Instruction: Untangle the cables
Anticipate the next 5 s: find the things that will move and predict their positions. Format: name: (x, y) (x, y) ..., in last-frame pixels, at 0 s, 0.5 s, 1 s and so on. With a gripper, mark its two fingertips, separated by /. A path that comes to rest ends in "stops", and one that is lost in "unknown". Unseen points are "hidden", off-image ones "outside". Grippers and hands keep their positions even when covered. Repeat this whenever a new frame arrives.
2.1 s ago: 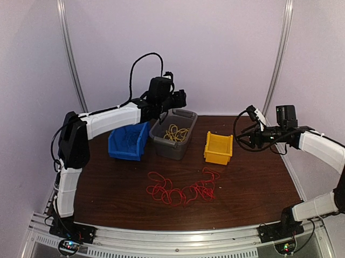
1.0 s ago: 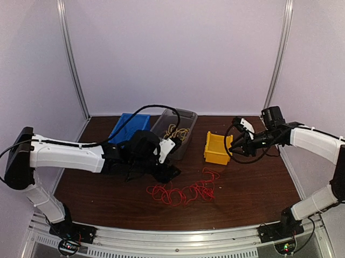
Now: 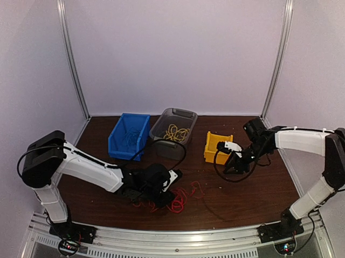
short red cable: (181, 198) (169, 201) (169, 201) (170, 200) (176, 175) (187, 146) (203, 118) (231, 81) (262, 57) (222, 121) (217, 158)
long red cable: (157, 199) (147, 196) (146, 195) (146, 195) (150, 192) (155, 189) (161, 187) (166, 186) stops
robot's left gripper: (167, 192)/(173, 198) (157, 169)/(170, 179) (127, 161)/(143, 162) (105, 149)/(123, 146) (153, 158)/(169, 166) (183, 166)/(190, 172) (175, 169)/(182, 174) (168, 173)/(176, 179) (165, 173)/(173, 179) (169, 128)/(180, 136) (190, 118)/(196, 123)
robot's right gripper: (224, 173)/(225, 166) (203, 187)/(202, 177) (185, 194)/(184, 183) (186, 188)/(186, 188) (186, 131)/(186, 131) (192, 114)/(192, 114) (242, 31)/(242, 31) (262, 11)/(262, 11) (278, 8)/(278, 8) (242, 77)/(242, 77) (220, 118)/(220, 118)

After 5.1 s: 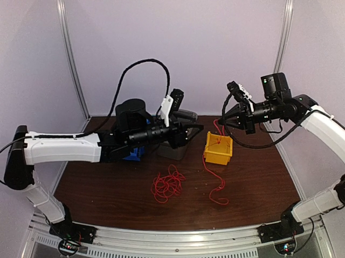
short red cable: (216, 164) (210, 159) (204, 154) (202, 154) (200, 156) (201, 156) (198, 145) (200, 149) (206, 157) (208, 155) (205, 153)
robot's left gripper: (196, 122)/(203, 128) (204, 140)/(209, 143) (202, 138)/(205, 137) (204, 142)/(207, 141) (204, 142)/(207, 141) (206, 145)/(206, 145) (199, 132)/(199, 132) (204, 135)/(204, 135) (208, 141)/(208, 141) stops
robot's right gripper: (218, 122)/(218, 122) (216, 118)/(216, 118) (212, 122)/(212, 122) (212, 123)/(212, 123) (210, 128)/(210, 128) (210, 128)/(210, 128) (231, 144)/(229, 136) (218, 128)/(217, 124) (212, 136)/(210, 131) (214, 138)/(212, 135) (214, 140)/(212, 135)

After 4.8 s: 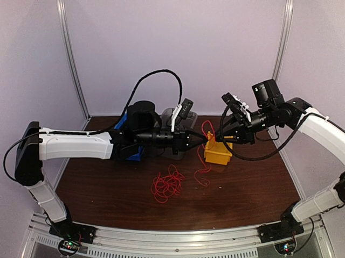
short red cable: (205, 153) (205, 153) (204, 153) (204, 149) (204, 144) (204, 139) (203, 138) (201, 138) (206, 135) (206, 135) (207, 132)
robot's left gripper: (207, 140)/(207, 140) (207, 140)/(207, 140) (207, 140)/(207, 140) (201, 126)/(201, 126) (172, 117)/(180, 121) (190, 127)/(195, 133) (204, 123)/(207, 128) (207, 118)/(209, 122) (207, 117)/(209, 120) (209, 117)/(210, 118) (207, 116)/(207, 116)
robot's right gripper: (215, 140)/(214, 135) (210, 141)/(209, 137) (209, 138)/(209, 138) (208, 125)/(208, 125) (213, 119)/(213, 119) (213, 119)/(213, 119) (211, 118)/(211, 118) (211, 117)/(211, 117) (213, 115)/(213, 115) (212, 113)/(212, 113) (215, 111)/(215, 111)

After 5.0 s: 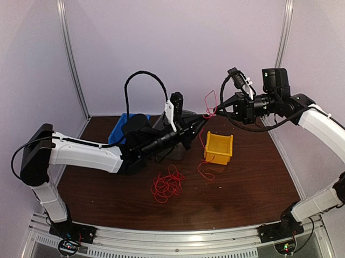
short red cable: (208, 132) (210, 128) (209, 137) (208, 137) (208, 134) (209, 138) (208, 135) (209, 140) (209, 148) (208, 159) (207, 166)
robot's left gripper: (207, 116)/(207, 116) (199, 113)/(201, 114) (212, 111)/(214, 113) (214, 116)/(216, 118) (213, 121)/(215, 123) (212, 118)/(214, 120) (214, 115)/(215, 116) (215, 117)/(215, 117) (214, 131)/(214, 131) (217, 145)/(217, 145) (215, 158)/(215, 158)
robot's right gripper: (215, 111)/(215, 111) (218, 108)/(218, 108) (218, 111)/(218, 111) (218, 112)/(218, 112) (218, 112)/(218, 112) (217, 113)/(217, 113) (217, 114)/(217, 114) (219, 113)/(219, 113) (219, 126)/(219, 126) (217, 150)/(215, 147) (225, 158)/(220, 152)

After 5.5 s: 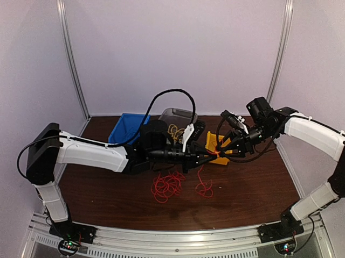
short red cable: (206, 174) (206, 172) (207, 173) (207, 171) (207, 171) (206, 170) (207, 167) (213, 158) stops
robot's left gripper: (215, 157)/(216, 157) (217, 155)/(217, 155) (215, 155)/(217, 159) (215, 152)/(216, 156) (215, 151)/(217, 155) (214, 148)/(215, 150) (214, 148)/(214, 148) (210, 151)/(211, 151) (213, 137)/(217, 141) (216, 139)/(220, 142) (217, 139)/(219, 141)
robot's right gripper: (219, 155)/(216, 149) (216, 151)/(216, 151) (217, 150)/(217, 150) (216, 149)/(216, 149) (216, 148)/(216, 148) (216, 148)/(216, 148) (216, 147)/(216, 147) (223, 134)/(223, 134) (221, 139)/(221, 139) (221, 137)/(221, 137) (220, 136)/(220, 136)

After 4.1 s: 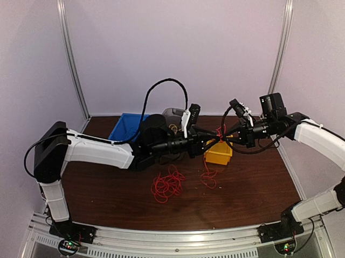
short red cable: (213, 157) (213, 156) (213, 155) (213, 155) (212, 152) (214, 147) (216, 149) (216, 149) (216, 147) (217, 144) (216, 109)
robot's left gripper: (216, 135)/(219, 139) (217, 139)/(220, 142) (217, 139)/(219, 141) (217, 137)/(219, 138) (214, 138)/(214, 138) (199, 144)/(201, 144) (212, 125)/(218, 128) (214, 130)/(221, 133) (212, 126)/(220, 127) (171, 131)/(180, 129) (158, 136)/(172, 134)
robot's right gripper: (221, 138)/(221, 138) (220, 137)/(220, 137) (220, 136)/(220, 136) (220, 136)/(220, 136) (222, 132)/(222, 132) (226, 125)/(226, 125) (226, 126)/(226, 126) (225, 129)/(225, 129) (225, 132)/(225, 132) (233, 118)/(233, 118) (236, 70)/(236, 70)

